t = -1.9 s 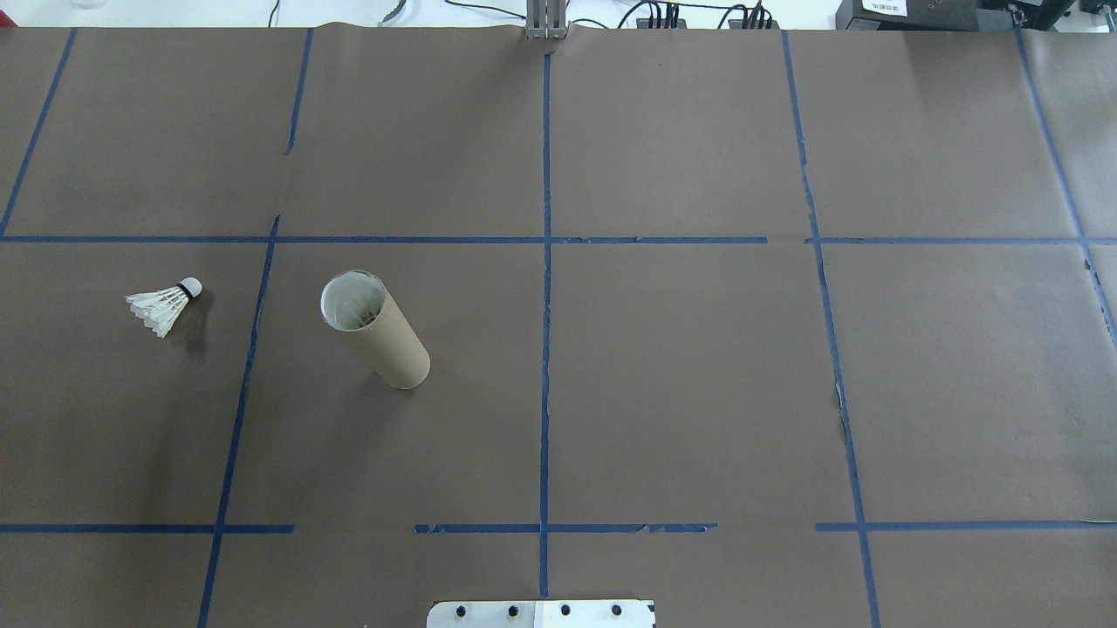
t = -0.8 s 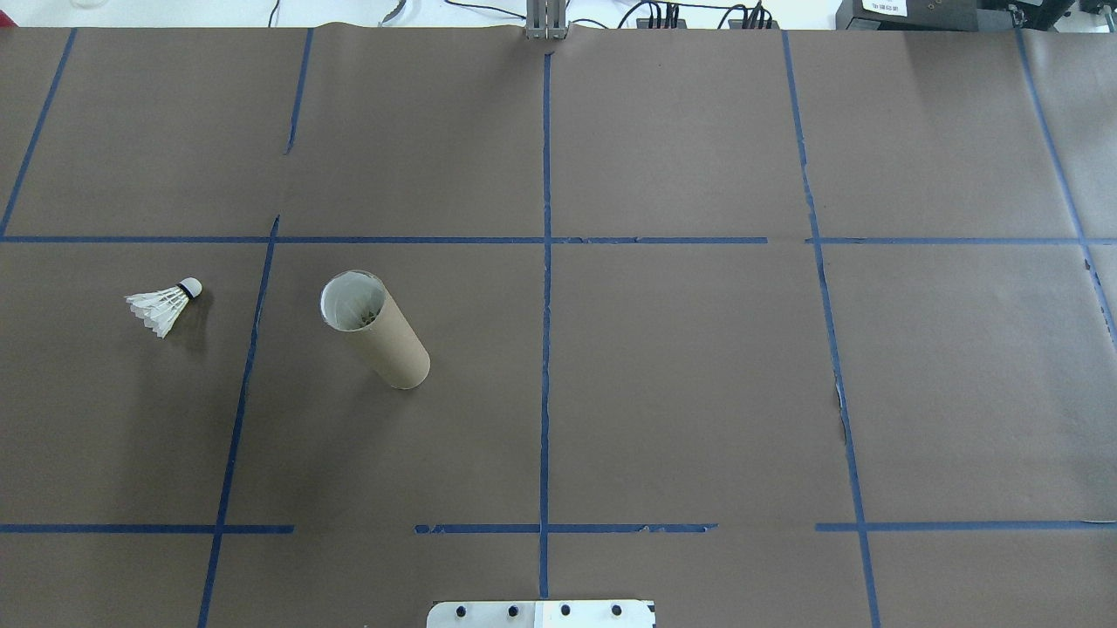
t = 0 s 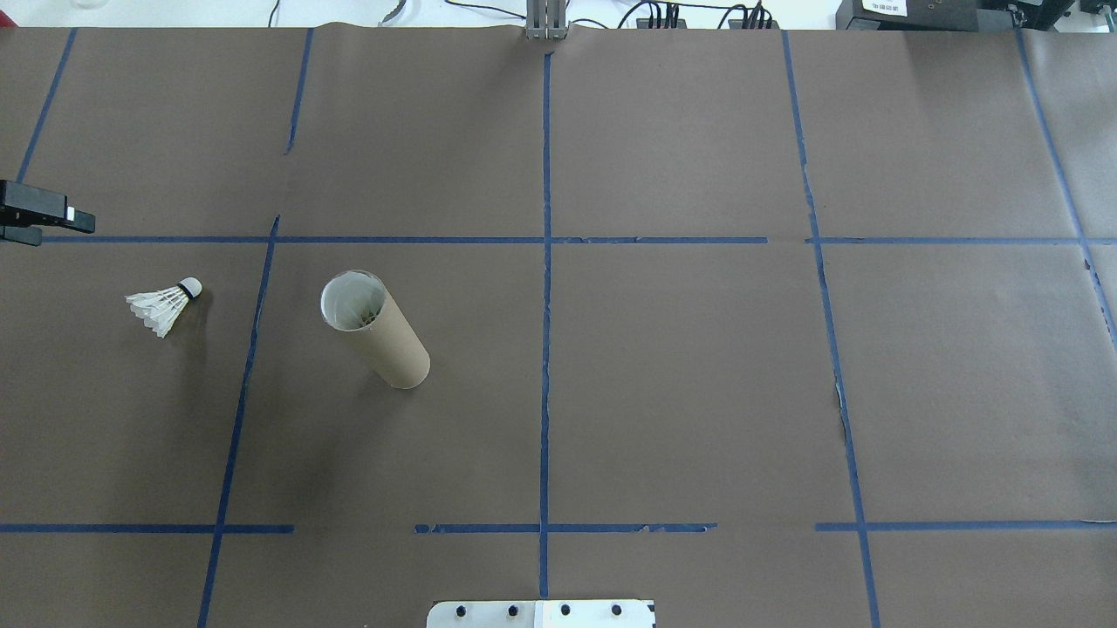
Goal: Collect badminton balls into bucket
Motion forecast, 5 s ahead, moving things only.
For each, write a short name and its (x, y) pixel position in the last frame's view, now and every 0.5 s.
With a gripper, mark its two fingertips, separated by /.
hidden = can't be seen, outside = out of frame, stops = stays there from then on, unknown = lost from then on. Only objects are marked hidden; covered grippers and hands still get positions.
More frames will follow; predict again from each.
white badminton shuttlecock: (164, 307) (164, 307) (164, 307) (164, 307) (164, 307) (164, 307) (164, 307) (163, 312) (169, 327) (171, 305) (202, 222)
black robot gripper: (94, 223)/(40, 237) (115, 249)/(71, 273) (148, 267)/(109, 308) (163, 274)/(127, 317) (166, 276)/(131, 315) (168, 290)/(145, 310) (172, 296)/(153, 309) (168, 304)/(152, 313) (174, 317)/(159, 326) (176, 292)/(160, 302) (211, 208)/(193, 219)

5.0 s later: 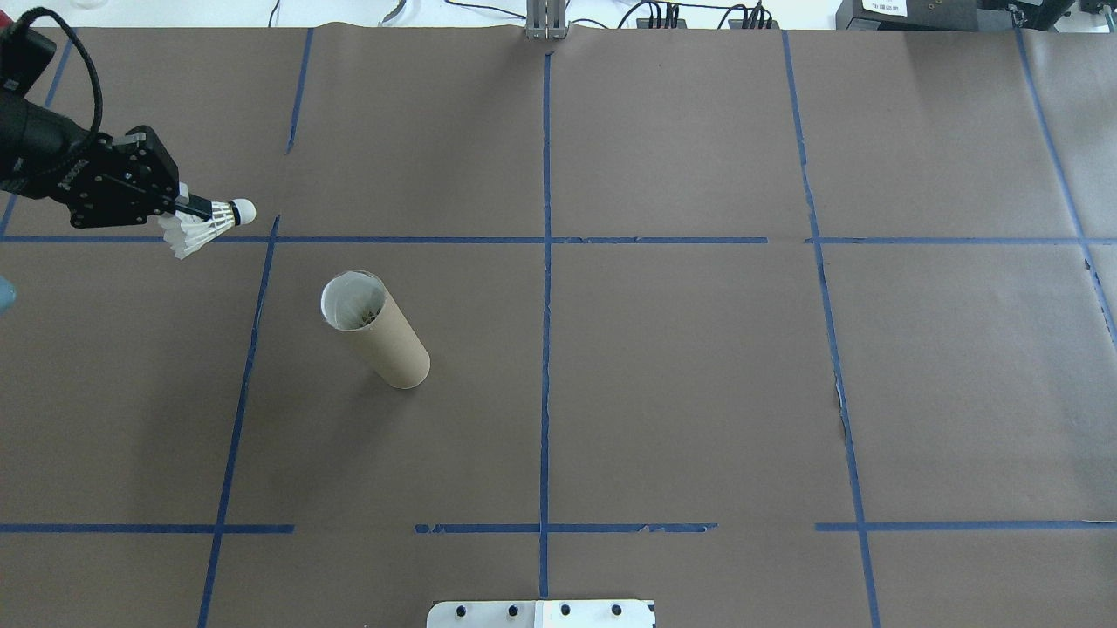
white badminton shuttlecock: (202, 223) (190, 190) (179, 167) (227, 199) (304, 222) hidden (298, 225) (303, 244) (314, 259) hidden hidden
black robot gripper: (211, 209)/(194, 220) (199, 178)/(183, 188) (196, 155)/(179, 165) (258, 196)/(241, 202) (350, 223)/(332, 229) (351, 225)/(334, 230) (340, 230)/(322, 235) (339, 249)/(322, 254) (347, 263)/(330, 268) (366, 280)/(348, 285) (391, 288)/(349, 291)

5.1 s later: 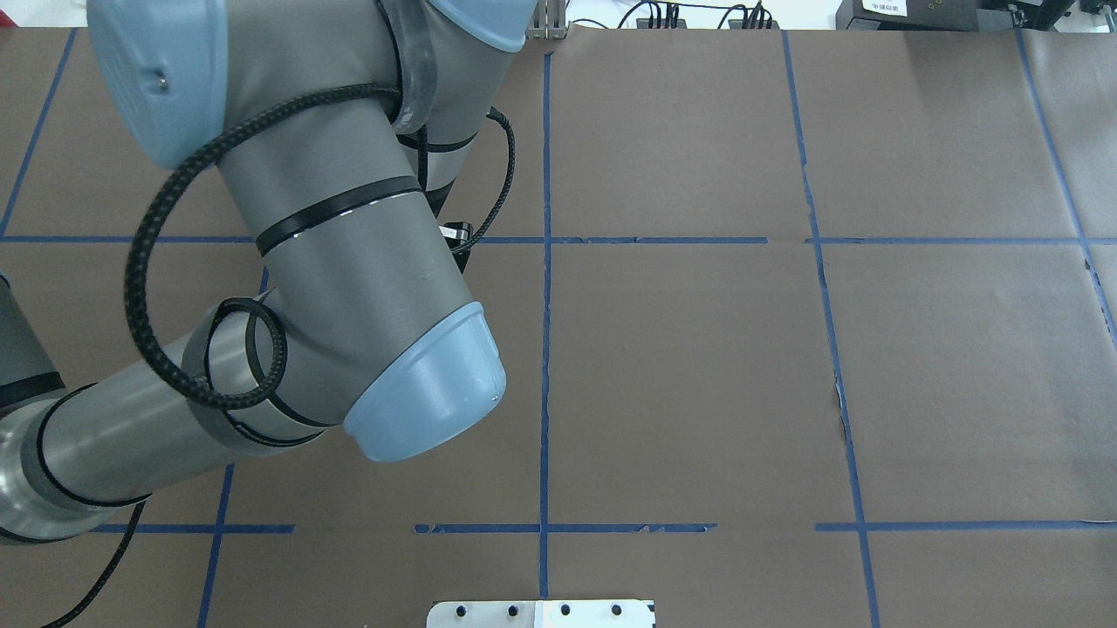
black robot gripper: (398, 290)/(349, 291) (394, 235)/(308, 223) (339, 193)/(257, 177) (274, 177)/(205, 165) (200, 159)/(137, 147) (52, 161)/(0, 153) outside outside outside outside outside

